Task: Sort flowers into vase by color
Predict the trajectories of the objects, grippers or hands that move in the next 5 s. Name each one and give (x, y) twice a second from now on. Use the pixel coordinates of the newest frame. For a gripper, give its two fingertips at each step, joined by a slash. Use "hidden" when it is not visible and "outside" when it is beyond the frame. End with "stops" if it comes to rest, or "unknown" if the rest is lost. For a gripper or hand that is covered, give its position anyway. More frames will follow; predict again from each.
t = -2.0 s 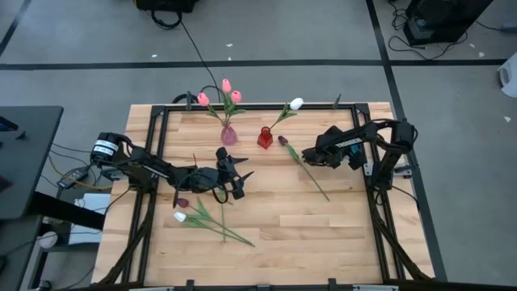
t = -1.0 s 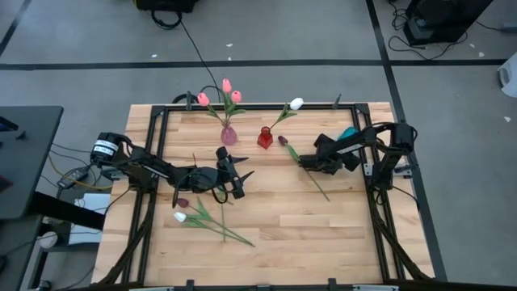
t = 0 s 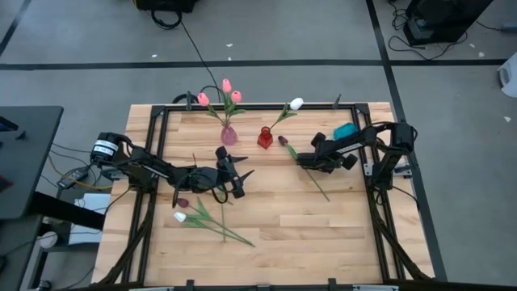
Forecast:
blue vase: (345, 132) hidden hidden (337, 117) (337, 116) (337, 117) (338, 118) (341, 123) (346, 127) stops
robot's right gripper: (337, 145)/(337, 145) (324, 143)/(324, 143) (323, 139)/(321, 132) (320, 132)/(320, 126) (325, 121)/(326, 118) (328, 127)/(327, 115) (323, 122)/(321, 112) (328, 128)/(325, 119) (329, 125)/(328, 121) (334, 126)/(337, 122) (332, 128)/(349, 122)

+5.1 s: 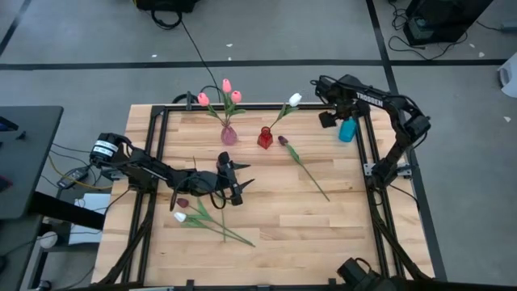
blue vase: (347, 130) (345, 130) (341, 129) (341, 129) (334, 126) (303, 141) (279, 169) (263, 182) stops
robot's right gripper: (336, 127)/(354, 120) (337, 130)/(355, 127) (331, 130)/(349, 130) (332, 134)/(346, 132) (325, 128)/(339, 126) (295, 150)/(306, 142) (275, 180)/(279, 164) (257, 193)/(260, 177) (256, 196)/(259, 176) (287, 174)/(296, 159) (300, 167)/(307, 159)

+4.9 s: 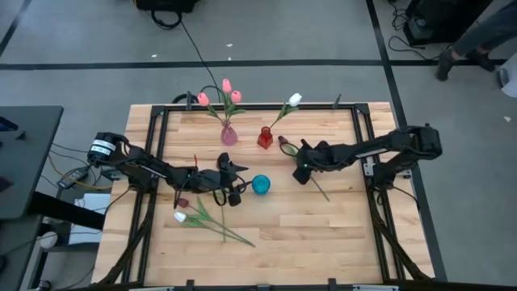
dark red tulip: (301, 164) (301, 163) (296, 173) (270, 162) (259, 164) (254, 162) (246, 158) (245, 159) (246, 162) (245, 166) (245, 167)
robot's left gripper: (249, 169)/(252, 181) (249, 169)/(253, 182) (249, 172)/(253, 184) (257, 164)/(260, 176) (263, 163)/(265, 176) (265, 169)/(265, 170) (255, 166)/(255, 166) (257, 170)/(257, 170) (253, 165)/(255, 176) (221, 185)/(226, 193) (219, 193)/(225, 197)
robot's right gripper: (299, 167)/(307, 158) (304, 166)/(305, 164) (298, 176)/(298, 176) (273, 165)/(273, 165) (260, 168)/(260, 168) (257, 169)/(258, 167) (272, 170)/(274, 159) (273, 169)/(275, 158) (276, 171)/(278, 161) (292, 156)/(295, 145) (291, 166)/(293, 156)

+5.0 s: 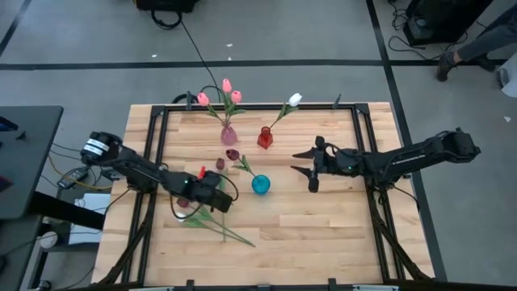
dark red tulip: (222, 198) (221, 191) (220, 177) (222, 148) (235, 118) (263, 121) (273, 124) (279, 127) (286, 141) (278, 160) (271, 164)
dark red tulip: (212, 221) (206, 216) stops
white tulip: (209, 228) (201, 222) (191, 217) stops
robot's left gripper: (219, 193)/(225, 197) (223, 193)/(224, 193) (221, 179)/(221, 179) (214, 151)/(214, 152) (236, 121)/(236, 121) (265, 120)/(265, 121) (271, 124)/(271, 125) (270, 124)/(270, 126) (238, 121)/(238, 133) (209, 137)/(210, 148) (207, 158)/(209, 167)
robot's right gripper: (291, 166)/(293, 156) (291, 167)/(292, 156) (300, 163)/(302, 152) (297, 167)/(298, 156) (279, 153)/(280, 142) (261, 137)/(263, 125) (261, 130)/(263, 120) (261, 127)/(261, 126) (276, 149)/(276, 149) (270, 168)/(270, 168) (262, 172)/(262, 172)

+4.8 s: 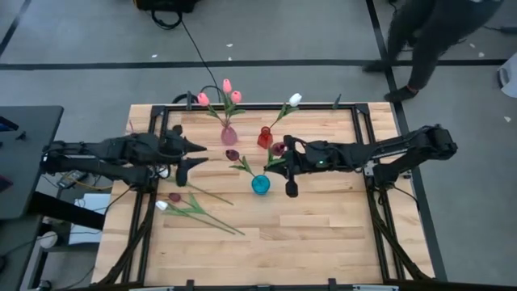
dark red tulip: (272, 162) (270, 167) (270, 165) (267, 157) (266, 155) stops
dark red tulip: (204, 213) (204, 213) (204, 213) (204, 213) (204, 213) (204, 213) (204, 213) (210, 219) (220, 227) (222, 225) (224, 224)
white tulip: (192, 186) (192, 186) (192, 186) (192, 186) (193, 187) (194, 187) (202, 191) (222, 199) (236, 202) (237, 200) (238, 198)
robot's left gripper: (207, 149)/(209, 159) (206, 170)/(207, 178) (208, 179)/(209, 187) (201, 182)/(202, 188) (200, 186)/(200, 191) (200, 187)/(200, 192) (209, 190)/(209, 191) (234, 203)/(234, 203) (246, 200)/(246, 200) (248, 197)/(248, 197) (248, 196)/(248, 197)
robot's right gripper: (265, 169)/(265, 169) (265, 176)/(265, 173) (285, 171)/(285, 163) (300, 175)/(301, 168) (297, 178)/(298, 171) (295, 178)/(297, 171) (295, 180)/(296, 172) (293, 194)/(293, 186) (278, 203)/(278, 193) (273, 201)/(273, 191) (273, 193)/(273, 193)

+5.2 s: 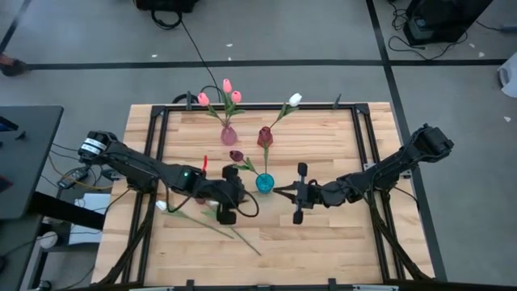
white tulip: (238, 197) (231, 187) (228, 175) (227, 161) (226, 146) (222, 153) (218, 151) (215, 156) (217, 153) (228, 154) (242, 156)
robot's left gripper: (249, 193)/(249, 200) (251, 204)/(252, 210) (254, 198)/(253, 201) (250, 196)/(250, 202) (247, 180)/(248, 188) (248, 157)/(247, 167) (242, 147)/(242, 159) (245, 148)/(245, 149) (243, 145)/(243, 145) (268, 157)/(268, 157) (283, 165)/(283, 165)
robot's right gripper: (273, 190)/(273, 190) (273, 188)/(273, 187) (272, 196)/(272, 196) (270, 187)/(270, 186) (274, 170)/(275, 169) (277, 179)/(277, 178) (277, 175)/(278, 174) (278, 172)/(282, 165) (292, 178)/(298, 163) (277, 188)/(277, 172) (269, 185)/(269, 172)

